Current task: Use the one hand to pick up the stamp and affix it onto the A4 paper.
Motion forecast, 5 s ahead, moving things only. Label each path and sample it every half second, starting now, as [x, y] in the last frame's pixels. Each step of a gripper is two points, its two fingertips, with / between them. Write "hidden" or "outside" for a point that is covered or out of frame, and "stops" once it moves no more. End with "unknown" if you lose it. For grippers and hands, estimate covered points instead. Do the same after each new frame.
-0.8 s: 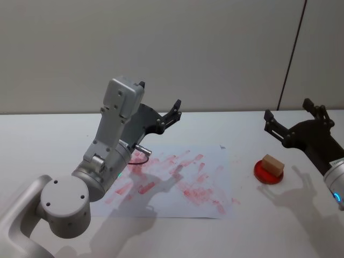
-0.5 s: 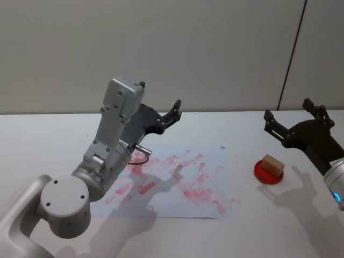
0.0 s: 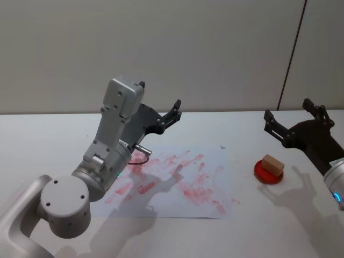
wooden stamp: [273, 166] [273, 166] [273, 166] [273, 166] [273, 166] [273, 166] [273, 166] [272, 165] [270, 160] [250, 142] [221, 141]
robot's right gripper: [267, 115]/[303, 104] [267, 115]/[303, 104] [282, 120]/[319, 110] [289, 145]/[324, 134] [276, 160]/[308, 147] [265, 168]/[294, 152] [260, 170]/[284, 156] [263, 167]/[275, 160] [265, 162]/[271, 158] [245, 139]/[251, 136] [211, 139]/[217, 135]

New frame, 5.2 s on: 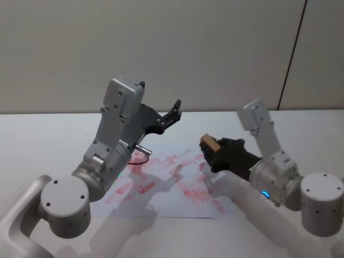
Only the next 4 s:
wooden stamp: [210, 146] [198, 162] [197, 168] [200, 169] [202, 164] [214, 154] [245, 148] [276, 142] [278, 154]
robot's right gripper: [203, 146]/[209, 142] [191, 163]/[197, 159] [189, 170]/[195, 166] [194, 172]/[199, 168] [196, 173]/[202, 169] [200, 143]/[206, 139] [247, 131]/[254, 129] [269, 143]/[276, 140] [272, 155]/[278, 152]

